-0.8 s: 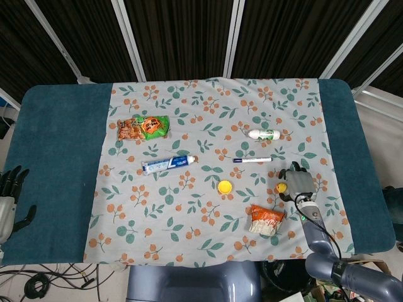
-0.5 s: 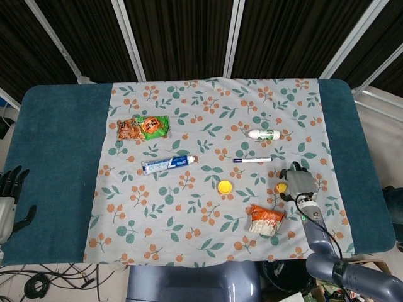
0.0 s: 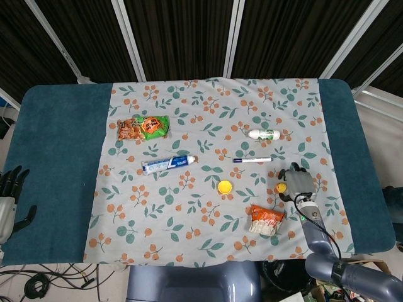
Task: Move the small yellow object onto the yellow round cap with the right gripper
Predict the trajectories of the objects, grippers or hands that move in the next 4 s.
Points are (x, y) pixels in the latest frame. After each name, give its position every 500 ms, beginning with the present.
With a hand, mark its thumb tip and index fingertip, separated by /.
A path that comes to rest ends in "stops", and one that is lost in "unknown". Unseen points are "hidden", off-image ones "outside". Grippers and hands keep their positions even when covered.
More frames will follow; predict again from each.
small yellow toy: (281, 187) (281, 187) (279, 185) (266, 182) (239, 182) hidden (224, 187) stops
right robot hand: (280, 193)/(280, 179) (279, 193)/(278, 182) (276, 189)/(275, 180) (263, 186)/(262, 178) (238, 187)/(235, 180) (222, 193)/(219, 186) (224, 192)/(220, 184) (223, 195)/(213, 169) (254, 189)/(247, 157)

